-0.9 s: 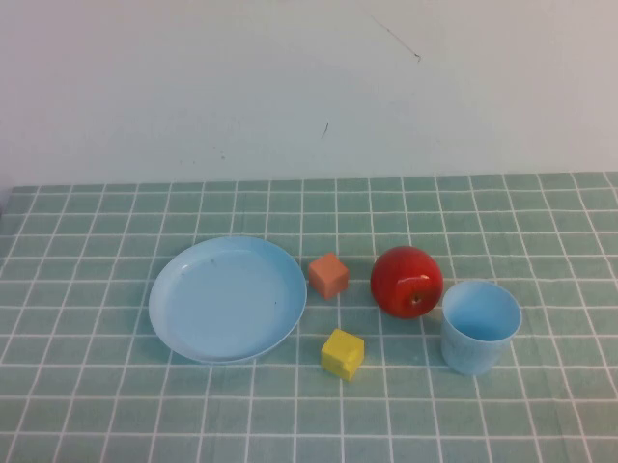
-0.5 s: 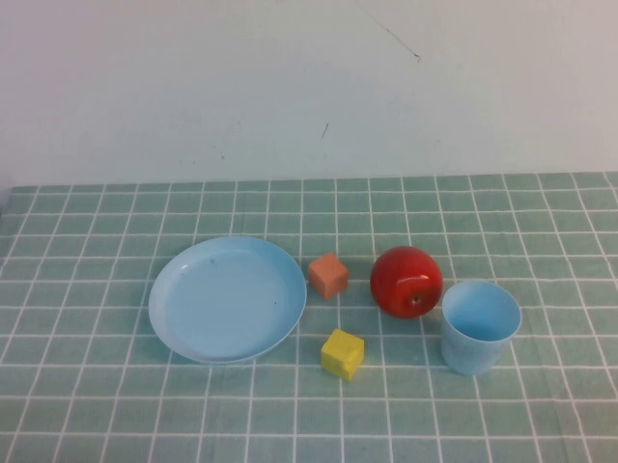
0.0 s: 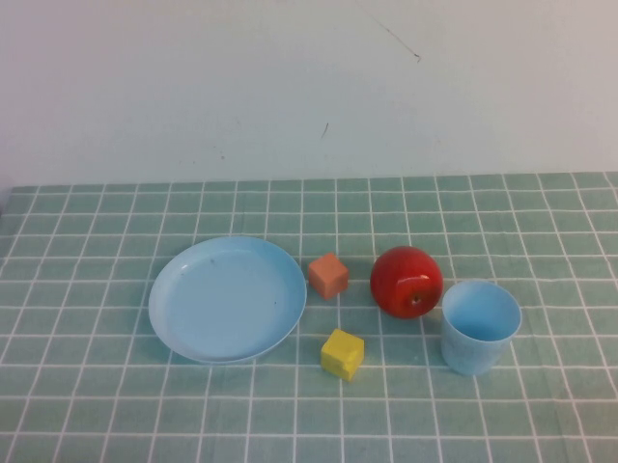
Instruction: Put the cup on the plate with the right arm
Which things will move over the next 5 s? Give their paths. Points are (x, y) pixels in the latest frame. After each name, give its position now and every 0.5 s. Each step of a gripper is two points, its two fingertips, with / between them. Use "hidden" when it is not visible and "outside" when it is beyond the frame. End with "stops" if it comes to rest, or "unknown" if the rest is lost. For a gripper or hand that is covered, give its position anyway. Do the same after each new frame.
light blue cup: (480, 326) (480, 326) (480, 326) (480, 326) (480, 326) (480, 326) (480, 326) (480, 326) (480, 326) (482, 326) (396, 267)
robot's right gripper: outside outside outside outside outside outside (566, 215)/(576, 210) (510, 261)/(530, 250) (487, 287)/(505, 274) (488, 321)/(494, 317) (480, 215)/(481, 214)

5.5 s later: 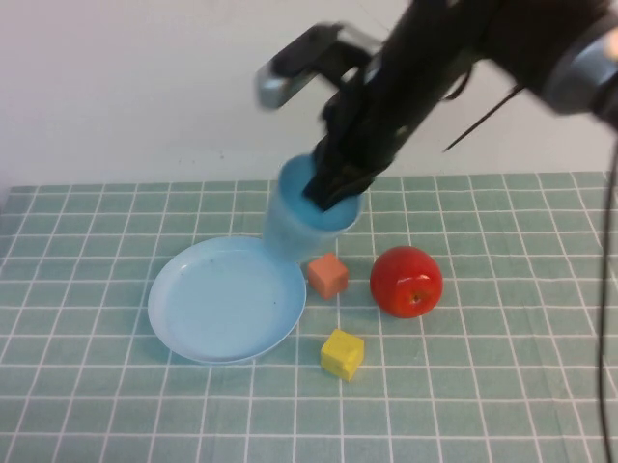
light blue cup: (310, 208) (256, 274) (251, 290) (238, 291) stops
robot's right gripper: (321, 197)/(322, 196) (252, 274)/(253, 273) (258, 277)/(258, 275) (253, 282)/(263, 267) (252, 184)/(258, 174) outside outside (550, 39)/(550, 39) outside outside outside

